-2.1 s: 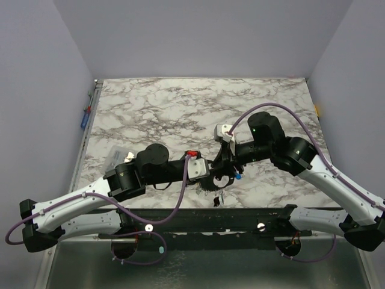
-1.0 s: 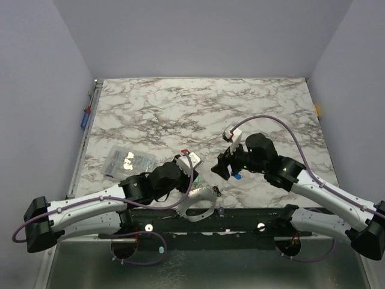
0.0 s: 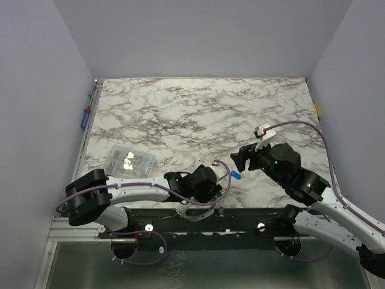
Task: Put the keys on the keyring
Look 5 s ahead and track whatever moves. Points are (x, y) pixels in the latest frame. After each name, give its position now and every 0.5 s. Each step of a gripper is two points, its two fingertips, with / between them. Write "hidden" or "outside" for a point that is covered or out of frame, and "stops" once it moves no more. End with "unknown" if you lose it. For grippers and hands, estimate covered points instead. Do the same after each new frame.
large metal keyring with tagged keys: (198, 204) (202, 199) (206, 189) (209, 164) (206, 161) stops
robot's left gripper: (201, 183)/(210, 195) (198, 186)/(209, 200) (206, 165)/(216, 177) (194, 138)/(205, 148) (192, 136)/(206, 145) (198, 170)/(213, 176) (205, 178)/(213, 179) (208, 176)/(216, 177) (214, 173)/(221, 174) (210, 175)/(219, 176) (212, 175)/(218, 176)
robot's right gripper: (231, 153)/(247, 146) (232, 154)/(248, 146) (231, 154)/(247, 146) (232, 152)/(249, 144) (234, 150)/(251, 143) (244, 146)/(262, 143) (246, 148)/(264, 146) stops

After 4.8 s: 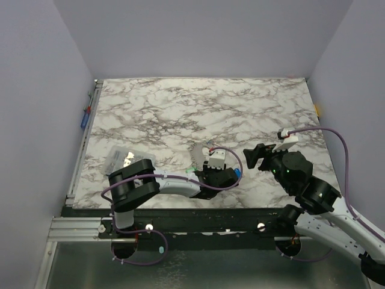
large metal keyring with tagged keys: (205, 159) (205, 159) (205, 158) (205, 157) (205, 157) (203, 156) (202, 155) (199, 158) (198, 170) (197, 172) (194, 174)
robot's left gripper: (211, 175)/(218, 176) (212, 174)/(217, 175) (209, 173)/(217, 174) (210, 172)/(216, 174) (213, 172)/(215, 173) (210, 173)/(210, 173) (201, 172)/(201, 172) (196, 170)/(196, 170) (194, 165)/(194, 165) (195, 163)/(195, 163) (190, 160)/(190, 160)
robot's right gripper: (245, 149)/(262, 147) (244, 149)/(261, 147) (242, 150)/(260, 147) (241, 150)/(259, 147) (241, 150)/(258, 148) (241, 151)/(258, 148) (240, 151)/(258, 149) (237, 151)/(254, 148) (226, 154)/(241, 145) (218, 158)/(230, 144) (227, 150)/(243, 146)

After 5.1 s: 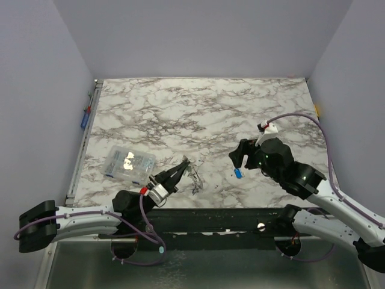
robot's left gripper: (189, 162)/(189, 162) (185, 165)/(185, 165) (190, 169)/(190, 169) stops
robot's right gripper: (230, 153)/(247, 152) (241, 170)/(250, 175) (244, 174)/(250, 179) (242, 171)/(247, 175) (242, 172)/(246, 175) (244, 173)/(244, 173) (243, 160)/(243, 160) (233, 155)/(247, 157) (232, 171)/(244, 170) (237, 167)/(246, 167) (238, 167)/(241, 167)

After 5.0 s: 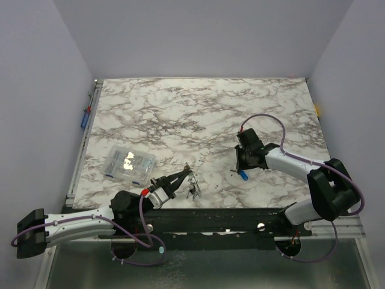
large metal keyring with tagged keys: (193, 182) (193, 182) (195, 183) (197, 182) (209, 178) (229, 173) (237, 169) (237, 166) (236, 162) (235, 161) (233, 160)
key with blue tag: (242, 175) (241, 175) (238, 164) (237, 145) (233, 137) (232, 134) (228, 140) (230, 141) (229, 141) stops
robot's left gripper: (191, 171)/(191, 171) (191, 171)/(191, 171) (192, 172)/(192, 172) (197, 171)/(197, 171) (209, 166)/(209, 166) (229, 159)/(229, 159) (238, 155)/(238, 155) (238, 149)/(238, 149) (235, 146)/(235, 146) (233, 144)/(233, 144) (231, 143)/(231, 143)
robot's right gripper: (238, 167)/(241, 167) (240, 167)/(240, 167) (239, 158)/(239, 158) (237, 137)/(237, 137) (234, 129)/(234, 129) (233, 125)/(233, 125) (229, 129)/(229, 129) (230, 132)/(230, 132) stops

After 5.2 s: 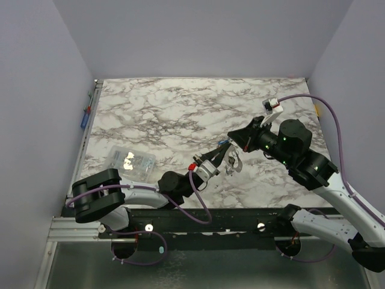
large metal keyring with tagged keys: (233, 160) (232, 159) (231, 158) (232, 158) (230, 157) (230, 157) (230, 155) (222, 163) (218, 172) (217, 175) (218, 176)
key with blue tag: (226, 141) (225, 141) (225, 141) (223, 143) hidden hidden (218, 142) (214, 146) (212, 153) (212, 157) (213, 159)
robot's left gripper: (230, 143)/(230, 143) (229, 142)/(229, 142) (229, 142)/(229, 142) (229, 142)/(229, 142) (228, 140)/(228, 140) (227, 140)/(227, 140) (226, 139)/(226, 139) (219, 147)/(219, 147) (215, 156)/(215, 156) (215, 160)/(215, 160) (215, 161)/(215, 161)
robot's right gripper: (230, 132)/(230, 132) (229, 133)/(229, 133) (228, 134)/(228, 134) (224, 136)/(224, 136) (217, 139)/(218, 139) (212, 139)/(220, 135) (213, 127)/(225, 119) (234, 141)/(242, 126) (223, 152)/(225, 140) (218, 158)/(219, 149) (219, 162)/(219, 153)

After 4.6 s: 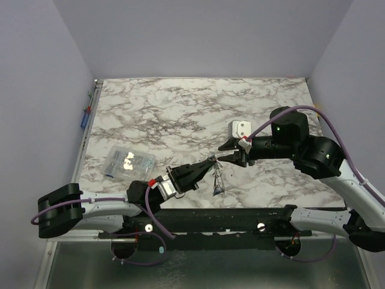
key with blue tag: (212, 158) (214, 160) (215, 161) (215, 158) (217, 160) (217, 157) (220, 164) (214, 158) (211, 155) stops
robot's left gripper: (215, 160)/(215, 160) (216, 161)/(216, 161) (219, 162)/(219, 162) (220, 162)/(220, 162) (221, 162)/(221, 162) (222, 160)/(222, 161) (210, 162)/(213, 167) (194, 156)/(198, 161) (180, 148)/(187, 153) (182, 136)/(192, 137) (195, 156)/(203, 156)
robot's right gripper: (218, 159)/(218, 150) (219, 163)/(219, 154) (220, 169)/(219, 160) (221, 163)/(221, 159) (221, 160)/(221, 159) (223, 157)/(223, 157) (225, 151)/(225, 151) (226, 153)/(226, 153) (214, 160)/(221, 151) (219, 152)/(233, 151) (231, 156)/(246, 157)

